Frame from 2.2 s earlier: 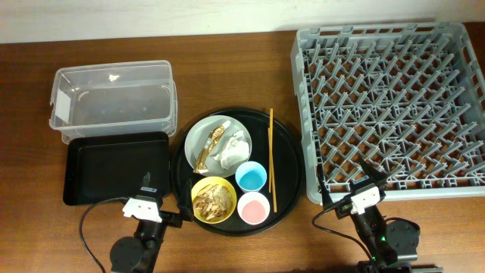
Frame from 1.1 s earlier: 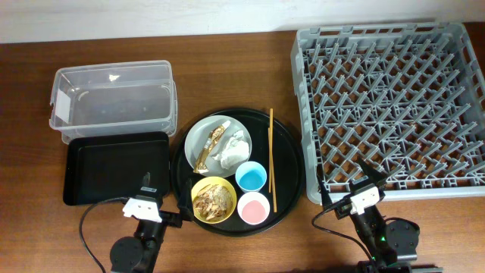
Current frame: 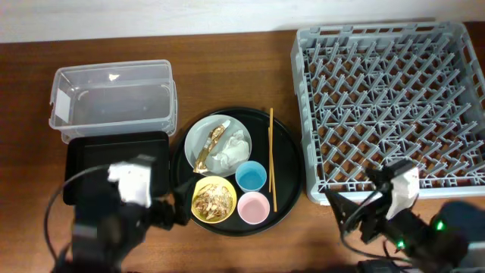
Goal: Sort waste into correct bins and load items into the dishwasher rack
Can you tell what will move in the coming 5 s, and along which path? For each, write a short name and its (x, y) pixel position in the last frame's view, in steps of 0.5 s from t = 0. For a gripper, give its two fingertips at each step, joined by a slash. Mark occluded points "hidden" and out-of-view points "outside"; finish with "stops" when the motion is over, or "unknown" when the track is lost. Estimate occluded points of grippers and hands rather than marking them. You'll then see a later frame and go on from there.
blue cup: (251, 177) (252, 174) (254, 159) (258, 145) (280, 159) (341, 174) (334, 178) (334, 178) hidden hidden (334, 178)
pink cup: (253, 208) (253, 208) (253, 208) (253, 208) (253, 208) (253, 208) (255, 203) (251, 160) (263, 168) (329, 153) (373, 142)
yellow bowl: (213, 199) (213, 199) (213, 199) (213, 199) (213, 199) (213, 199) (213, 199) (213, 199) (213, 199) (213, 199) (203, 192)
food scraps: (212, 202) (212, 202) (212, 202) (212, 202) (212, 202) (212, 202) (212, 202) (212, 202) (212, 202) (212, 202) (202, 196)
robot's left gripper: (152, 170)/(193, 179) (228, 166)/(246, 170) (238, 160)/(238, 160) (244, 143)/(244, 143) (243, 148)/(254, 147) (206, 161)/(235, 158) (248, 202)/(251, 203) (250, 160)/(250, 160) (251, 162)/(259, 170) (214, 160)/(245, 166) (210, 178)/(239, 185)
robot's right gripper: (326, 189)/(363, 168) (322, 180)/(356, 166) (322, 182)/(356, 168) (296, 189)/(310, 155) (288, 163)/(299, 149) (330, 173)/(361, 179) (349, 170)/(387, 166) (303, 195)/(315, 164) (267, 187)/(270, 166) (381, 138)/(403, 148) (372, 135)/(413, 148)

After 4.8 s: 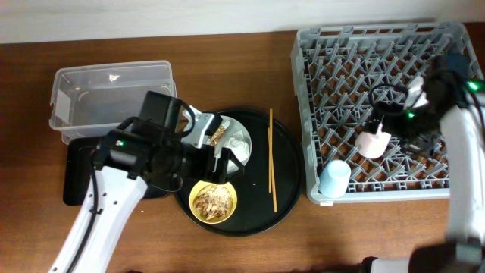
yellow bowl: (213, 199) (182, 178) (156, 158) (148, 147) (159, 161) (211, 205) stops
food scraps: (212, 202) (181, 182) (154, 167) (141, 173) (143, 172) stops
gold wrapper: (211, 146) (211, 146) (211, 146) (211, 146) (211, 146) (211, 146) (204, 139) hidden (154, 101) stops
crumpled white napkin: (232, 151) (232, 151) (232, 151) (232, 151) (232, 151) (233, 152) (233, 152) (233, 152) (235, 156) hidden (127, 114)
robot's left gripper: (212, 164)/(244, 169) (237, 208)/(237, 208) (165, 152)/(165, 152) (146, 138)/(146, 138) (156, 149)/(156, 149) (233, 210)/(236, 211) (200, 140)/(214, 144) (125, 98)/(150, 87) (236, 165)/(236, 165) (230, 159)/(240, 161) (133, 107)/(160, 99)
robot's right gripper: (363, 129)/(400, 146) (365, 152)/(402, 163) (365, 150)/(401, 162) (365, 150)/(401, 161) (364, 151)/(401, 162) (364, 152)/(401, 164) (361, 153)/(397, 165) (363, 169)/(401, 178) (363, 171)/(400, 179) (362, 174)/(400, 182) (361, 177)/(399, 186)

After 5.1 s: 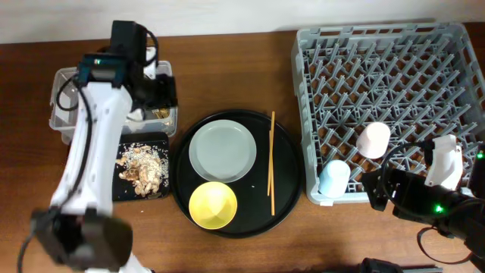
yellow bowl: (213, 205) (213, 205) (213, 205) (213, 205) (213, 205) (238, 178) (418, 67) (397, 80) (377, 94) (360, 105) (360, 105)
grey plate: (223, 151) (223, 151) (223, 151) (223, 151) (223, 151) (223, 151) (223, 151) (240, 135) (257, 119) (298, 101) (409, 82)
robot's left gripper: (143, 104)/(172, 100) (161, 111)/(211, 125) (123, 177)/(169, 180) (125, 178)/(166, 176) (120, 179)/(161, 176) stops
robot's right gripper: (362, 178)/(402, 188) (366, 178)/(408, 189) (366, 178)/(408, 189) (366, 178)/(408, 189) (246, 200)/(278, 191) (259, 172)/(259, 172) (435, 74)/(435, 74) (351, 88)/(368, 83) (233, 169)/(258, 169) (398, 90)/(398, 90) (403, 73)/(428, 68)

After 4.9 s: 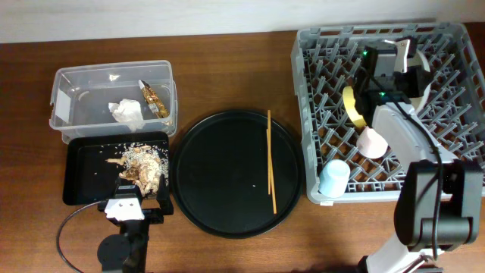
wooden chopstick: (269, 152) (253, 157) (237, 162) (221, 168) (213, 172) (215, 168) (232, 147) (300, 115) (316, 110) stops
wooden chopstick: (271, 171) (270, 171) (261, 173) (233, 179) (250, 167) (318, 117) stops
robot's right gripper: (431, 75)/(433, 75) (256, 156)/(276, 150) (260, 161)/(277, 160) (242, 189)/(251, 186) (238, 192)/(238, 192) (273, 139)/(292, 135) (227, 187)/(227, 187) (320, 110)/(325, 109) (335, 173)/(384, 154) (383, 175)/(428, 189) (360, 158)/(399, 168)

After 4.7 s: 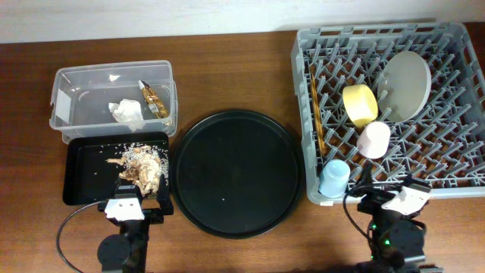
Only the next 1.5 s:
robot's right gripper: (367, 164)/(407, 176) (360, 158)/(399, 168) stops

